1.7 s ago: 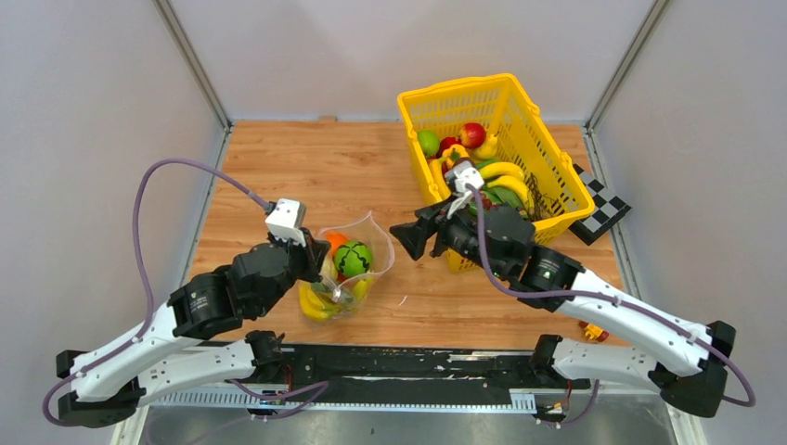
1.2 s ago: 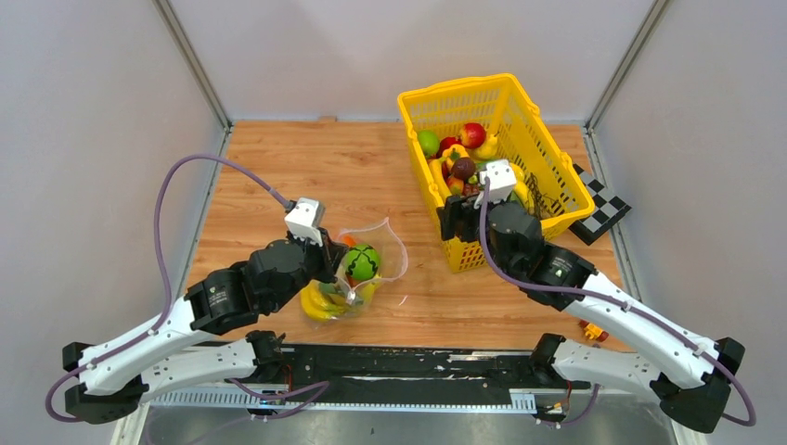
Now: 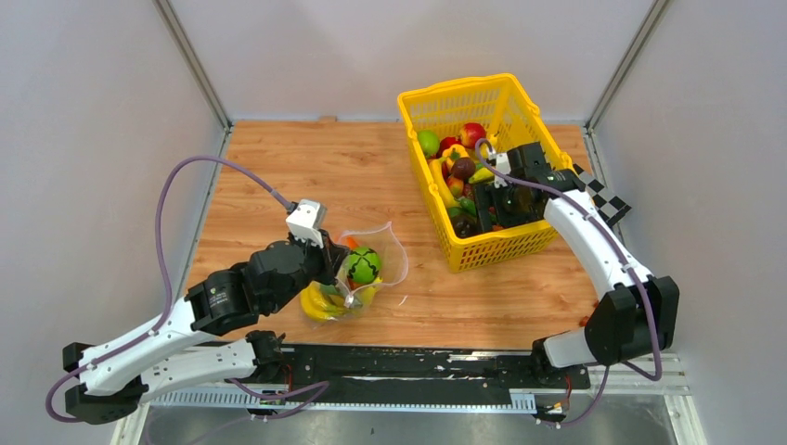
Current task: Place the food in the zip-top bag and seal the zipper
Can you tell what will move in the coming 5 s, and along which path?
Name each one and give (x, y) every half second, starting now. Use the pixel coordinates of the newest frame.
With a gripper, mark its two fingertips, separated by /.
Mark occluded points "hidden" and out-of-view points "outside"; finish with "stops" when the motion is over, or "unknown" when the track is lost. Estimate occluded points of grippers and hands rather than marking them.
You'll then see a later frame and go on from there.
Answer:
clear zip-top bag: (352, 274) (352, 274) (352, 274) (355, 275) (355, 275) (352, 277) (344, 278) (332, 278) (336, 276) (339, 275) (334, 266)
small orange pumpkin: (493, 229) hidden (497, 214) (475, 201) (420, 233) (384, 250) (361, 253) (351, 266) (354, 269) (357, 271) (338, 277)
small green watermelon: (363, 264) (363, 264) (363, 265) (366, 266) (366, 267) (364, 269) (361, 272) hidden hidden (348, 266) (339, 258)
orange fruit: (348, 248) (348, 248) (349, 249) (350, 250) (350, 251) (349, 250) (345, 250) (336, 252) (334, 251) (332, 251) (333, 244)
pale yellow pear: hidden hidden hidden hidden hidden hidden (336, 272) (325, 271) (323, 270) (321, 270) (317, 265)
robot's left gripper: (348, 248)/(348, 248) (348, 248)/(348, 248) (349, 248)/(349, 248) (355, 249)/(355, 249) (356, 249)/(356, 249) (357, 250)/(357, 250) (344, 246)/(344, 246) (330, 246)/(330, 246) (323, 244)/(323, 244) (322, 244)/(322, 244) (289, 235)/(289, 235)
robot's right gripper: (479, 230)/(508, 224) (482, 240)/(506, 234) (489, 220)/(515, 213) (479, 203)/(502, 196) (418, 242)/(430, 222) (388, 258)/(398, 234) (363, 263)/(374, 236) (349, 279)/(357, 247) (367, 257)/(381, 224) (380, 259)/(381, 258) (346, 237)/(347, 236)

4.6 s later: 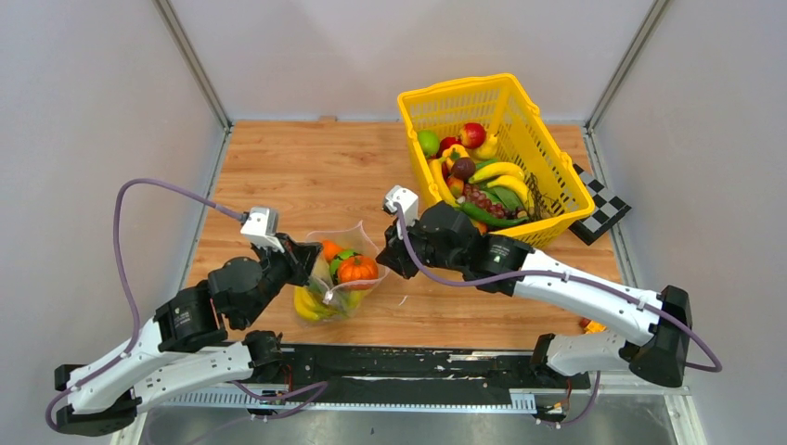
clear zip-top bag: (339, 274) (334, 265) (324, 274) (317, 286) (336, 283) (342, 281) (346, 280) (347, 281) (351, 280) (355, 280) (353, 273)
small orange pumpkin: (358, 272) (335, 277) (322, 290) (316, 302) (341, 301) (348, 300) (352, 299) (355, 302) (360, 300) (370, 293) (369, 283)
dark purple plum: (464, 167) (464, 167) (464, 167) (464, 167) (464, 167) (464, 167) (467, 171) (474, 173) (424, 235) (376, 262) (371, 254)
small green watermelon: (348, 266) (337, 257) (331, 267) (329, 282) (351, 281) (356, 280) (359, 279) (360, 282) (364, 281) (365, 278) hidden
orange fruit: (332, 251) (333, 243) (333, 251) (338, 261) (356, 263) (358, 261) (360, 259) (361, 262) (363, 259) (361, 254) (359, 249)
yellow banana bunch: (318, 301) (336, 291) (317, 289) (293, 290) (318, 292) (320, 292) (322, 291) (322, 292) (324, 294) (330, 294) (330, 290)
pale yellow pear: (321, 270) (316, 264) (311, 263) (312, 263) (330, 264) (334, 264) (337, 264) stops
robot's left gripper: (321, 244)/(321, 244) (291, 238)/(291, 238) (323, 246)/(323, 246) (313, 245)/(313, 245) (329, 244)/(329, 244) (338, 243)/(338, 243) (340, 244)/(340, 244) (343, 248)/(343, 248) (349, 248)/(349, 248) (353, 247)/(353, 247) (353, 239)/(353, 239)
robot's right gripper: (377, 259)/(378, 258) (343, 236)/(344, 235) (352, 234)/(355, 231) (397, 207)/(419, 187) (464, 162)/(496, 161) (449, 153)/(477, 156) (459, 163)/(475, 165) (463, 165)/(480, 164) (406, 233)/(415, 217) (361, 266)/(371, 244) (356, 241)/(372, 217)

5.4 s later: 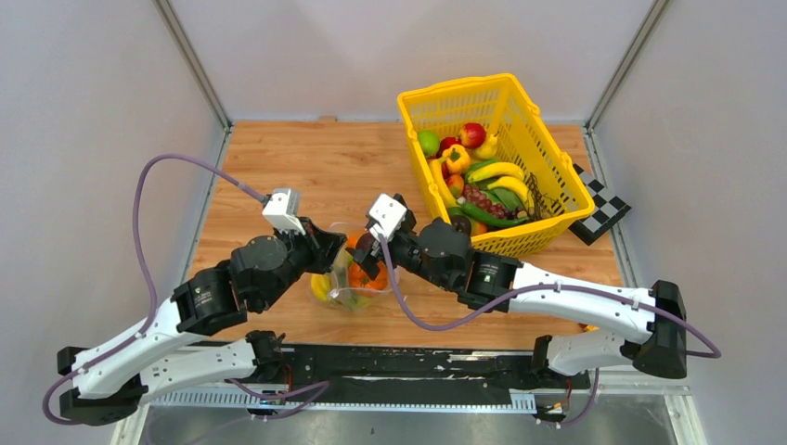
small orange pumpkin: (368, 275) (372, 277) (373, 277) (367, 271) (359, 262) (361, 261) (369, 263) (370, 264) (374, 259) stops
dark purple plum: (366, 247) (370, 246) (370, 246) (357, 245) (338, 243) (339, 243) (346, 243) stops
small green watermelon: hidden (365, 268) (365, 268) (367, 263) (370, 256) (372, 255) (376, 257) (376, 257) (376, 254) stops
yellow banana bunch: (331, 288) (335, 297) (336, 299) (339, 298) stops
robot's left gripper: (344, 235)/(344, 235) (343, 237)/(343, 237) (343, 238)/(343, 238) (338, 239)/(338, 239) (326, 240)/(336, 242) (339, 245)/(342, 245) (340, 243)/(340, 243) (341, 240)/(341, 240) (339, 231)/(339, 231) stops
robot's right gripper: (347, 248)/(371, 214) (385, 247)/(408, 228) (392, 260)/(399, 256) (389, 243)/(390, 243) (381, 244)/(382, 243) (384, 239)/(385, 238) (382, 231)/(403, 215) (437, 168)/(469, 158) (454, 150)/(480, 148) (445, 153)/(471, 152) (453, 151)/(475, 150)

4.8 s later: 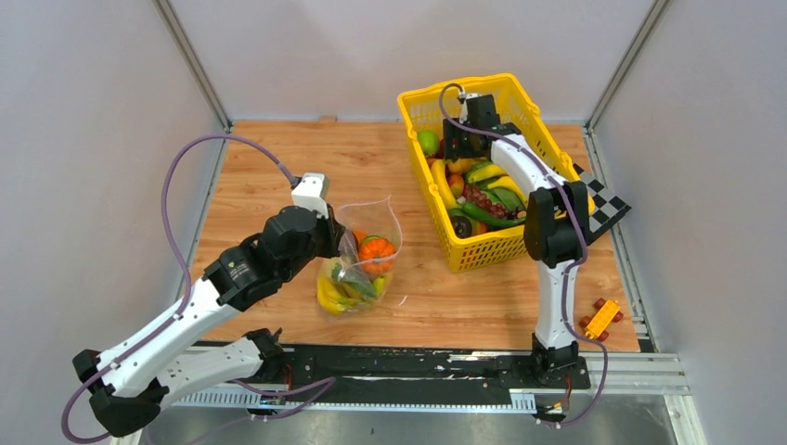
clear zip-top bag: (359, 258) (360, 261) (362, 265) (361, 267) (360, 267) (357, 266) (357, 265) (362, 265) (391, 290) (398, 317) (396, 312)
small orange pumpkin: (376, 254) (374, 258) (376, 266) (377, 268) (375, 269) (370, 268) (370, 268) (368, 267) (385, 302) (397, 338) (411, 319)
yellow bell pepper: (460, 160) (473, 149) (454, 170) (390, 225) (364, 237) (358, 234) (358, 233) (356, 230) (368, 264) (370, 304) (381, 298)
small green watermelon: (375, 251) (374, 251) (379, 257) (379, 258) hidden (379, 259) (379, 259) (378, 259) (406, 284) (412, 308) (408, 314)
yellow banana bunch: (343, 293) (342, 294) (342, 294) (342, 294) (342, 294) (340, 294) (340, 294) (347, 296) (405, 320) (428, 339) (404, 342)
robot's left gripper: (342, 227)/(342, 227) (340, 233)/(340, 233) (343, 239)/(343, 239) (347, 240)/(347, 240) (347, 240)/(347, 240) (343, 239)/(343, 239) (344, 239)/(344, 239) (331, 233)/(357, 244) (295, 214)/(331, 231) (269, 210)/(309, 221) (312, 212)/(346, 234)
robot's right gripper: (448, 153)/(469, 152) (462, 138)/(485, 137) (453, 164)/(472, 160) (383, 236)/(395, 215) (358, 249)/(372, 223) (374, 244)/(395, 204) (382, 255)/(405, 241) (393, 241)/(394, 240) (393, 257)/(393, 256) (413, 292)/(412, 291) (398, 279)/(397, 277)

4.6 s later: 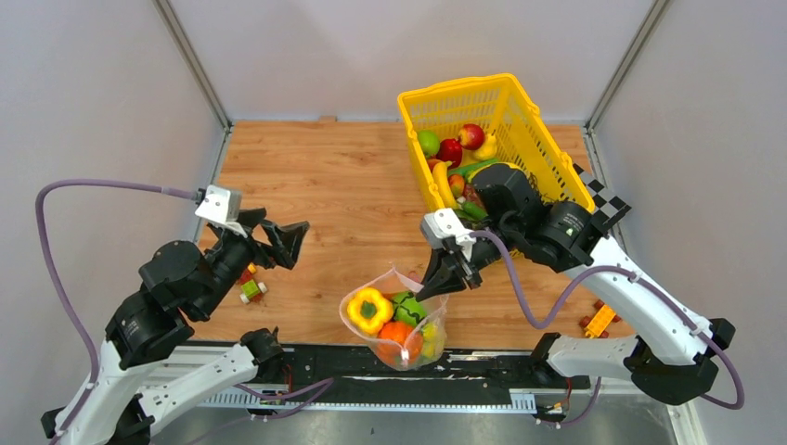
clear zip-top bag: (396, 321) (396, 310) (396, 304) (399, 292) (401, 288) (401, 288) (401, 288) (400, 289) (399, 292) (399, 302) (400, 305)
small orange pumpkin: (398, 343) (413, 316) (422, 299) (430, 274) (434, 267) (434, 267) (434, 267) (434, 267) (435, 267) (437, 279) (438, 290)
dark purple plum: hidden hidden (368, 311) (382, 279) (388, 263) (389, 262) (389, 262) (389, 263) (389, 264) (390, 277) (391, 283)
yellow bell pepper: (369, 310) (383, 296) (391, 286) (411, 255) (418, 244) (418, 243) (418, 243) (418, 244) (417, 244) (420, 255) (426, 260)
small green watermelon: (409, 311) (407, 315) (406, 317) (413, 289) (417, 275) (417, 274) (417, 274) (417, 275) (417, 276) (417, 289) (419, 297)
orange fruit: hidden hidden (357, 301) (366, 294) (372, 283) (373, 282) (373, 282) (372, 282) (372, 284) (372, 293) (373, 296)
yellow banana bunch: (425, 341) (401, 342) (386, 343) (391, 334) (391, 326) (391, 326) (391, 326) (391, 326) (391, 327) (390, 336) (390, 341)
pale yellow pear: hidden hidden (389, 328) (399, 302) (402, 288) (402, 288) (402, 288) (402, 288) (402, 290) (403, 302) (405, 309)
robot's left gripper: (269, 209)/(308, 222) (320, 215)/(353, 239) (330, 225)/(360, 251) (348, 236)/(370, 269) (347, 237)/(372, 266) (340, 234)/(368, 261) (340, 235)/(368, 261) (340, 236)/(368, 261) (337, 235)/(366, 259) (351, 230)/(379, 254) (391, 216)/(406, 243)
robot's right gripper: (416, 296)/(415, 295) (392, 272)/(391, 270) (386, 258)/(385, 255) (392, 264)/(391, 260) (400, 247)/(406, 220) (398, 230)/(415, 208) (400, 233)/(421, 210) (405, 236)/(418, 223) (413, 241)/(414, 240) (410, 262)/(411, 261) (414, 275)/(415, 274)

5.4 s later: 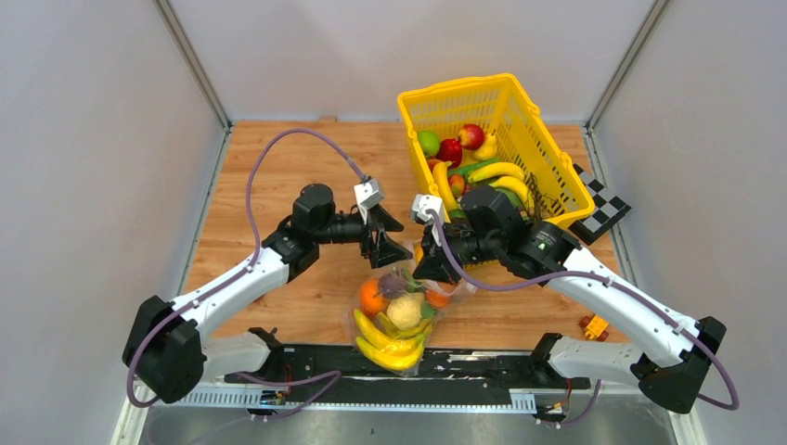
clear zip-top bag: (400, 306) (399, 306) (397, 304) (396, 304) (392, 302) (390, 299) (390, 293) (397, 267) (395, 278) stops
small orange pumpkin: (439, 291) (438, 292) (434, 300) (429, 300) (427, 297) (424, 293) (422, 295) (422, 269) (420, 276) (418, 281) (417, 286)
dark purple plum: (392, 284) (390, 286) (382, 304) (378, 310) (376, 311) (371, 307) (369, 305) (374, 282) (371, 291) stops
yellow bell pepper: (428, 261) (425, 263) (418, 270) (411, 272) (406, 270) (403, 268) (403, 268) (394, 260) (392, 265) (395, 258) (397, 257)
small green watermelon: (419, 299) (414, 296) (392, 290) (385, 290) (381, 289) (379, 284) (378, 280) (386, 253) (381, 266) (387, 276) (390, 283)
orange fruit: (374, 296) (371, 298) (361, 310) (357, 315) (354, 316) (352, 311) (350, 305) (366, 272) (362, 285) stops
yellow banana bunch: (390, 341) (389, 341) (384, 349) (381, 350) (379, 349) (376, 344) (376, 338) (411, 293) (403, 314) (398, 324) (399, 329)
pale yellow pear: (406, 310) (404, 311) (398, 325) (395, 327) (393, 327) (390, 323) (389, 320) (397, 291) (394, 303) (390, 305) (389, 308)
robot's left gripper: (403, 229)/(411, 254) (410, 244)/(410, 244) (396, 233)/(396, 233) (384, 237)/(384, 237) (379, 238)/(379, 238) (377, 238)/(377, 238) (367, 234)/(367, 234) (344, 228)/(344, 228) (337, 231)/(337, 231) (326, 213)/(348, 231) (386, 196)/(396, 232)
robot's right gripper: (413, 276)/(414, 275) (413, 275)/(413, 274) (442, 268)/(461, 240) (454, 296)/(472, 271) (441, 301)/(456, 278) (440, 293)/(443, 285) (444, 286)/(444, 285) (442, 264)/(442, 263) (443, 264)/(444, 263) (437, 268)/(438, 267) (433, 273)/(433, 272)

